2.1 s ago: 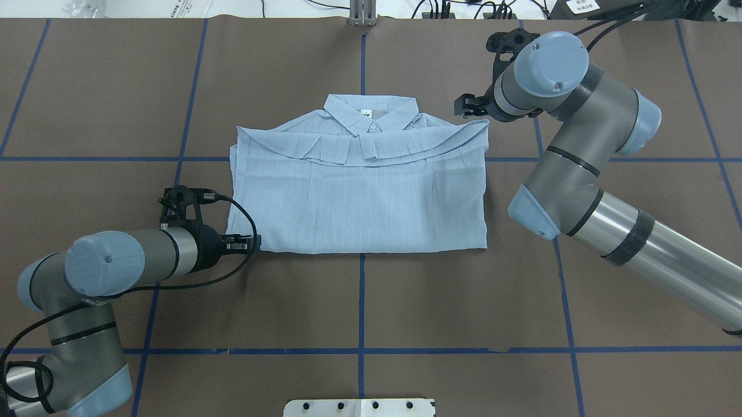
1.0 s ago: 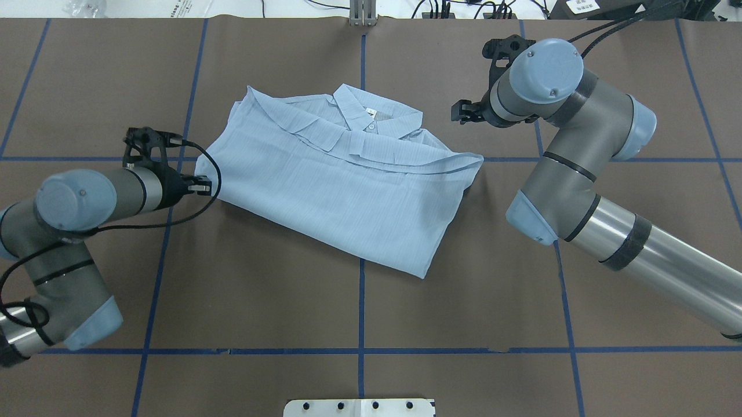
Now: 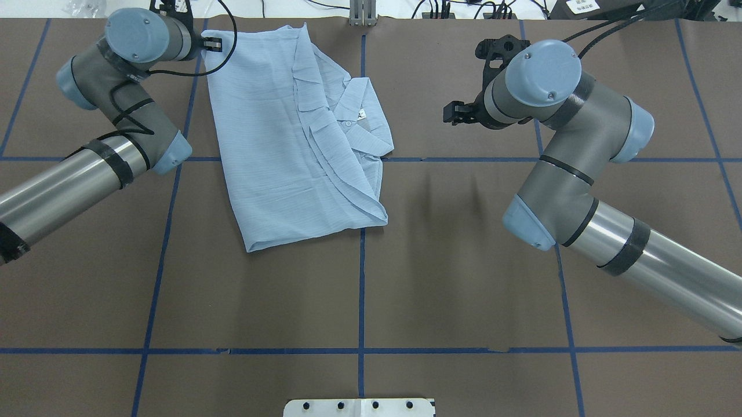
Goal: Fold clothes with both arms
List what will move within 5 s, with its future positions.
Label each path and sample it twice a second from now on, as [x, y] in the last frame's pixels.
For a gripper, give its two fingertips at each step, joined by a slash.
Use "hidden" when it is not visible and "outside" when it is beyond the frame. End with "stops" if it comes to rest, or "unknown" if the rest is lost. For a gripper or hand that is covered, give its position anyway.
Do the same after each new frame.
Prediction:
robot's left gripper: [206, 44]/[206, 44] [178, 40]/[202, 43] [151, 55]/[189, 58] [150, 59]/[187, 62] [150, 60]/[187, 63] [151, 60]/[188, 63] [151, 61]/[188, 64] [152, 62]/[189, 65] [152, 62]/[189, 65] [155, 61]/[191, 64] [184, 97]/[219, 94]
robot's right gripper: [455, 122]/[498, 123] [419, 130]/[462, 139] [370, 166]/[411, 182] [355, 184]/[393, 203] [351, 185]/[387, 201] [353, 189]/[380, 201] [355, 194]/[377, 203] [358, 195]/[377, 203] [365, 198]/[368, 200] [360, 196]/[361, 196] [352, 191]/[353, 191]

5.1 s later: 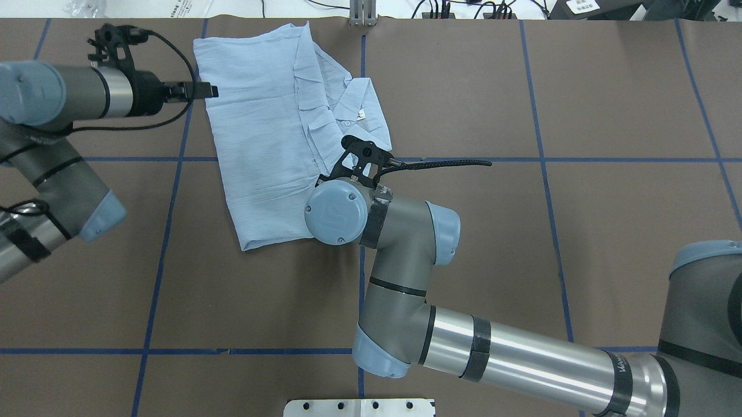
light blue collared shirt: [291, 139] [291, 139] [291, 139] [291, 139] [296, 141] [308, 147] [324, 165] [357, 229] [357, 232] [356, 218] [356, 208]
robot's left gripper: [190, 111]/[223, 108] [200, 190]/[234, 184] [231, 232]/[269, 219] [240, 245]/[271, 234] [243, 242]/[267, 234] [261, 235]/[261, 234] [287, 237]/[287, 237] [314, 305]/[315, 305] [300, 295]/[300, 295] [273, 198]/[274, 198] [288, 149]/[288, 148]
robot's right gripper: [353, 191]/[353, 191] [355, 192]/[356, 192] [356, 192]/[356, 192] [356, 192]/[356, 192] [358, 193]/[358, 193] [370, 195]/[370, 195] [408, 224]/[409, 224] [421, 288]/[422, 288] [420, 276]/[421, 276] [409, 205]/[410, 205] [403, 163]/[403, 163]

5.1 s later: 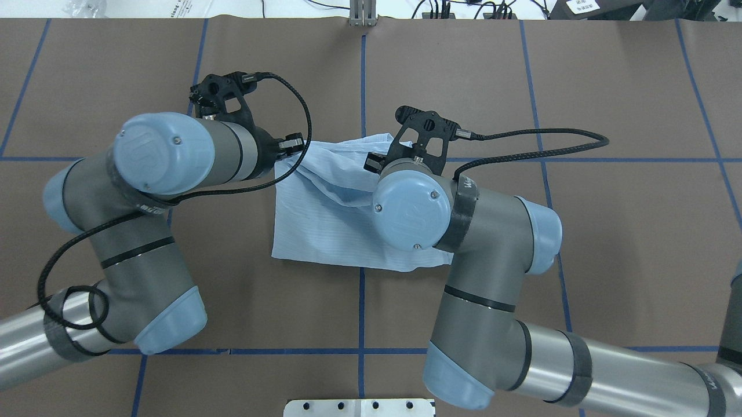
light blue collared shirt: [356, 206] [355, 201] [355, 195] [354, 190] stops
robot's left gripper: [288, 145]/[289, 145] [297, 135]/[297, 135] [299, 132]/[299, 132] [291, 119]/[297, 119] [255, 111]/[291, 113] [239, 110]/[279, 113] stops
robot's right gripper: [401, 159]/[402, 159] [402, 152]/[403, 152] [405, 149]/[405, 149] [406, 133]/[414, 135] [376, 127]/[415, 134] [365, 159]/[396, 159] [371, 159]/[392, 153] [361, 161]/[384, 156] [349, 163]/[381, 160] [361, 163]/[376, 162] [378, 144]/[378, 144]

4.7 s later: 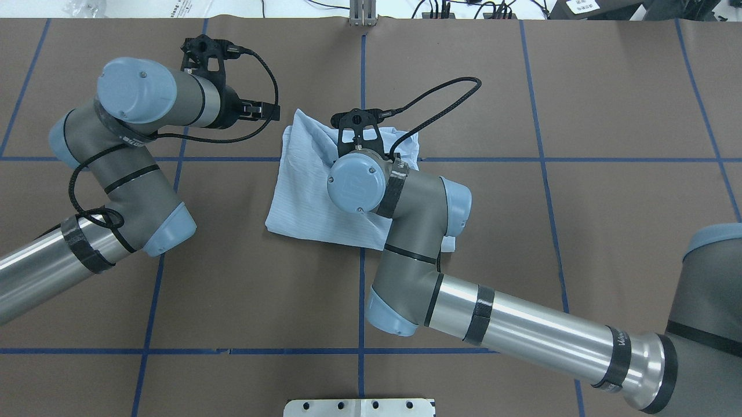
robot's left gripper: [236, 111]/[276, 114] [236, 111]/[276, 114] [237, 111]/[277, 114] [209, 115]/[251, 121] [133, 107]/[179, 124] outside/[6, 106] outside outside outside outside outside
robot's right gripper: [370, 159]/[371, 159] [381, 135]/[381, 135] [377, 119]/[378, 119] [390, 106]/[414, 107] [465, 101]/[511, 99] [585, 111]/[633, 98] outside outside outside outside outside

